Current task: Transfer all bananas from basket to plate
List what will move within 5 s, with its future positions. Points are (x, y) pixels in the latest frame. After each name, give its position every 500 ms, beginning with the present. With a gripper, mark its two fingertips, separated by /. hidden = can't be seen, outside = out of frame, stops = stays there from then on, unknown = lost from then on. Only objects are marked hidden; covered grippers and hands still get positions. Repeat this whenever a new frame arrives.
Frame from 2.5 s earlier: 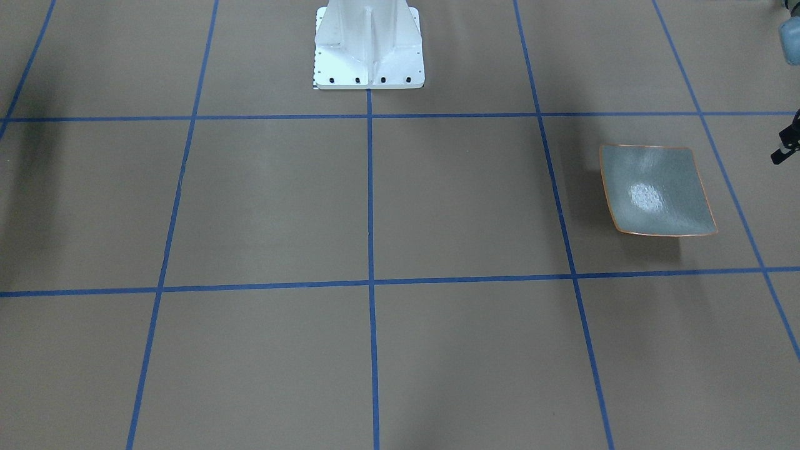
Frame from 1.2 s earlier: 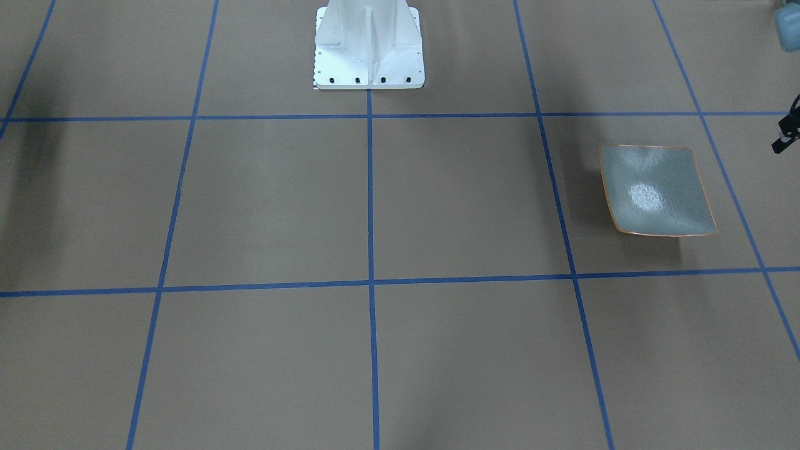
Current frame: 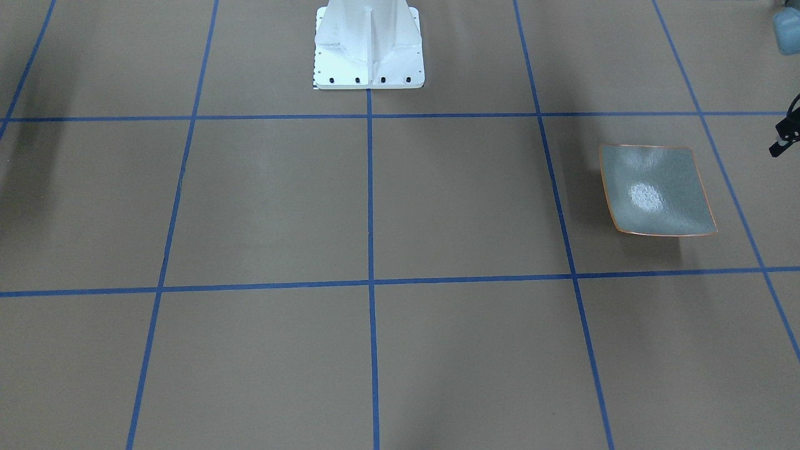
robot's left gripper: outside/(772, 155) outside/(770, 155) outside/(771, 155) outside/(771, 155) outside/(770, 155) outside/(770, 155) outside/(771, 155) outside/(771, 155) outside/(761, 175) (716, 219)/(674, 215) (576, 224)/(536, 225)
robot's right gripper: outside outside outside outside outside outside outside outside outside (23, 222)/(1, 224) (201, 199)/(181, 202)

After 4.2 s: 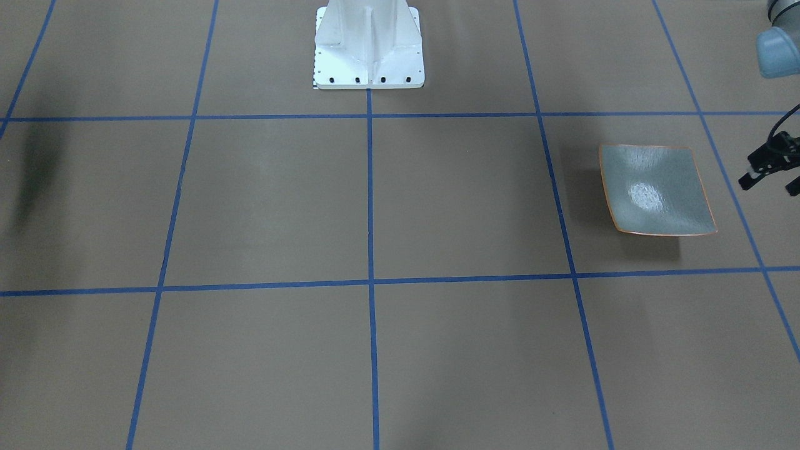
greenish-yellow banana: hidden hidden (282, 214) (296, 209) (320, 200) (345, 191) (357, 185) (359, 182) (364, 179) (402, 168) (492, 171)
robot's left gripper: (772, 200)/(729, 194) (641, 224)/(601, 222) (534, 228)/(494, 231) (453, 230)/(415, 237) (396, 215)/(361, 218) (380, 207)/(346, 211) (373, 203)/(340, 206) (358, 201)/(336, 203) (354, 200)/(339, 201) (392, 190)/(379, 191) (508, 187)/(498, 188)
robot's right gripper: outside (118, 214)/(98, 216) (254, 187)/(235, 190) (329, 173)/(312, 179) (356, 154)/(340, 163) (364, 145)/(349, 155) (368, 148)/(353, 159) (376, 145)/(360, 156) (373, 131)/(345, 155) (306, 131)/(278, 161) (241, 159)/(214, 183)

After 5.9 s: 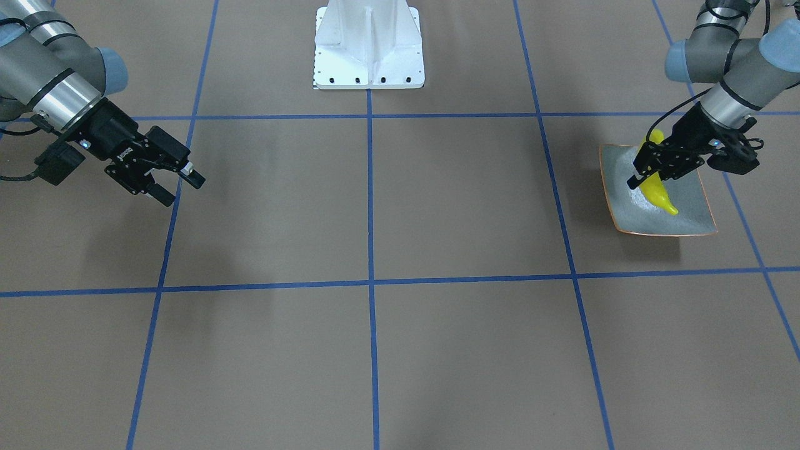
greenish-yellow banana: (654, 177) (678, 190) (672, 187) (663, 182) (656, 177) stops
robot's left gripper: (656, 194)/(642, 191) (668, 202)/(653, 199) (678, 204)/(647, 199) (701, 202)/(665, 196) (731, 203)/(693, 194) (757, 207)/(715, 196) stops
robot's right gripper: (197, 190)/(169, 206) (195, 193)/(168, 208) (195, 194)/(167, 209) (178, 197)/(151, 210) (108, 202)/(77, 214) outside outside outside outside outside outside

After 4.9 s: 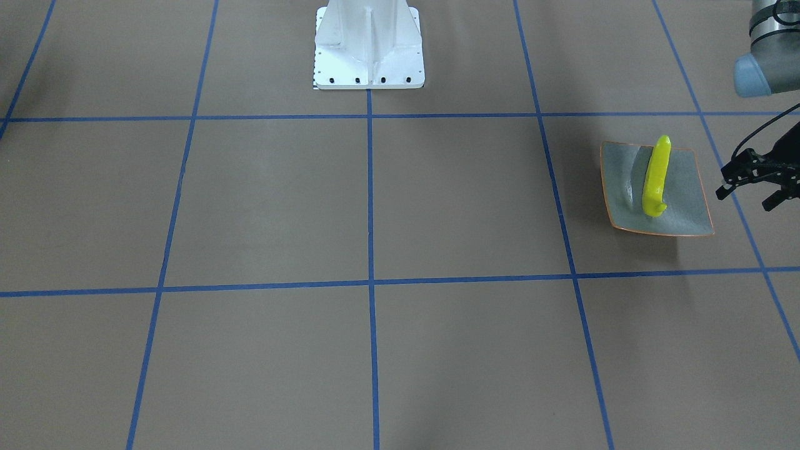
golden-yellow banana: hidden hidden hidden hidden hidden hidden hidden (92, 240) (186, 215) (280, 191) (316, 177)
robot's left gripper: (761, 208)/(718, 197) (761, 208)/(718, 197) (761, 208)/(718, 197) (760, 208)/(717, 197) (759, 209)/(716, 198) (748, 225)/(707, 219) (700, 239)/(666, 236) (586, 229)/(551, 226) (469, 201)/(430, 199) (399, 183)/(356, 183) (370, 186)/(328, 187)
robot's right gripper: outside outside outside outside outside outside outside (141, 207)/(119, 215) (245, 180)/(225, 187) (305, 161)/(286, 170) (326, 149)/(306, 159)

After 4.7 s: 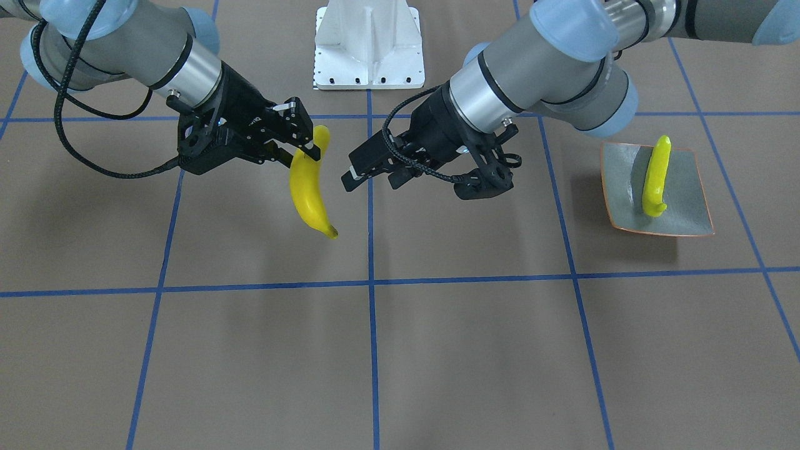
golden-yellow banana: (309, 184) (319, 175) (326, 169) (329, 169) (333, 169) (378, 169) (451, 170) (523, 171) (598, 183) (675, 196) (717, 203)
robot's left gripper: (391, 183)/(349, 184) (366, 185)/(324, 186) (352, 179)/(310, 180) (344, 175)/(302, 175) (331, 177)/(302, 177) (325, 177)/(305, 177) (353, 178)/(335, 178) (500, 187)/(486, 186) (631, 188)/(617, 186) (701, 209)/(686, 207) (709, 216)/(693, 214)
robot's right gripper: (315, 157)/(296, 166) (328, 145)/(309, 155) (333, 139)/(314, 150) (337, 139)/(318, 150) (338, 138)/(319, 150) (337, 130)/(303, 153) (292, 129)/(253, 157) (216, 158)/(179, 177) (155, 176)/(119, 190) (140, 192)/(103, 202) (129, 194)/(92, 204)

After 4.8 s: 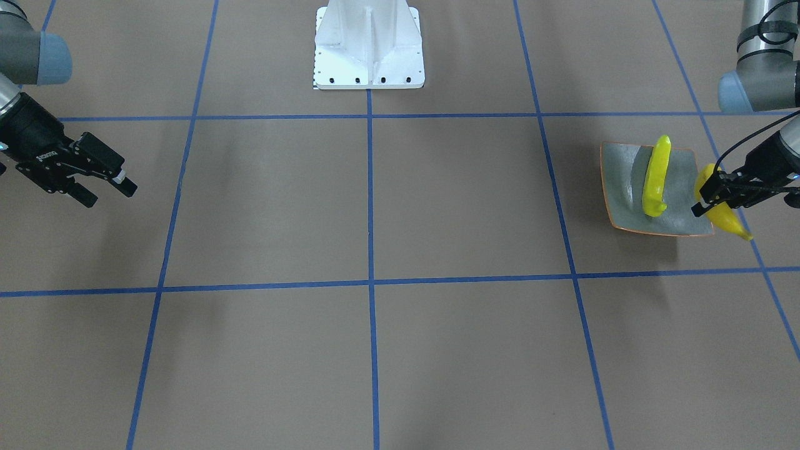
greenish-yellow banana: (656, 177) (656, 177) (656, 177) (656, 177) (653, 178) (647, 179) (641, 181) stops
golden-yellow banana: (719, 204) (716, 201) (713, 199) (708, 196) (697, 193) (682, 192) (667, 190) stops
robot's left gripper: (708, 215)/(693, 213) (709, 215)/(693, 214) (707, 212)/(691, 211) (701, 208)/(686, 207) (696, 207)/(680, 208) (706, 205)/(673, 205) (709, 202)/(676, 199) (713, 199)/(678, 193) (711, 191)/(675, 186) stops
robot's right gripper: (132, 193)/(95, 203) (128, 194)/(91, 204) (128, 193)/(91, 203) (128, 192)/(91, 202) (129, 191)/(92, 201) (127, 190)/(90, 201) (76, 188)/(36, 199) outside outside outside outside

